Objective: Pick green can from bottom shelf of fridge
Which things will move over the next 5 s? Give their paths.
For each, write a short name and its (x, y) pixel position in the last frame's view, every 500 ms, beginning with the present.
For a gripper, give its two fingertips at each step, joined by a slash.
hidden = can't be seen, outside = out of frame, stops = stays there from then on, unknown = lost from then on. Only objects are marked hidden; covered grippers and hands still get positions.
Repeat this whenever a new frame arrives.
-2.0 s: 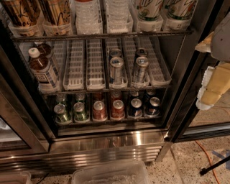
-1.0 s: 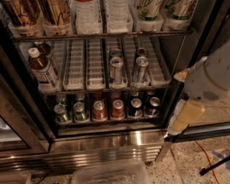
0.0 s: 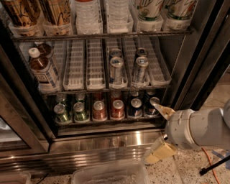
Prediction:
robot gripper with yellow fingers: (154, 105)/(144, 161) (152, 105)/(137, 158) (149, 106)/(129, 154) (144, 104)/(115, 146) (126, 97)/(94, 139) (123, 98)/(91, 141) (120, 98)/(88, 142) (120, 105)/(92, 146) (121, 109)/(95, 147) (118, 111)/(92, 148) (107, 109)/(78, 146)

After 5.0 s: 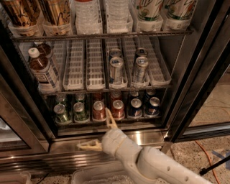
robot gripper with yellow fingers: (107, 109)/(78, 146) (97, 111)/(64, 146) (95, 114)/(61, 146) (93, 116)/(58, 147) (88, 116)/(55, 147) (84, 119)/(51, 149) (84, 121)/(50, 148) (81, 122)/(52, 145) (72, 124)/(59, 135) stops

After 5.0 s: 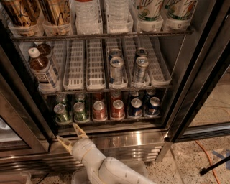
green soda can: (63, 102) (63, 102) (63, 102) (63, 102) (63, 102) (63, 102) (63, 102) (61, 102) (58, 102) stops
robot gripper with yellow fingers: (74, 124)/(57, 136) (76, 121)/(57, 136) (76, 118)/(58, 133) (73, 114)/(56, 129) (70, 111)/(53, 126) (69, 109)/(52, 123) (68, 106)/(52, 119) (68, 103)/(52, 116) (68, 102)/(52, 114) (67, 102)/(52, 113) (66, 102)/(52, 113)

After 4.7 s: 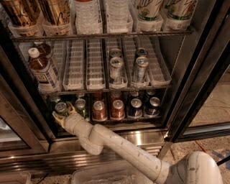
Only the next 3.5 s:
green soda can: (63, 111) (61, 112) (60, 112) (59, 113) (64, 117) (70, 123) (75, 131) (77, 136)
green soda can: (57, 102) (59, 102) (61, 101) (63, 100) (63, 107) (62, 113) stops
robot gripper with yellow fingers: (68, 102)/(53, 112) (65, 102)/(51, 113) (63, 102)/(49, 115) (62, 103)/(48, 117) (66, 107)/(53, 121) (72, 113)/(60, 129) (77, 121)/(65, 139) (79, 126)/(66, 145)

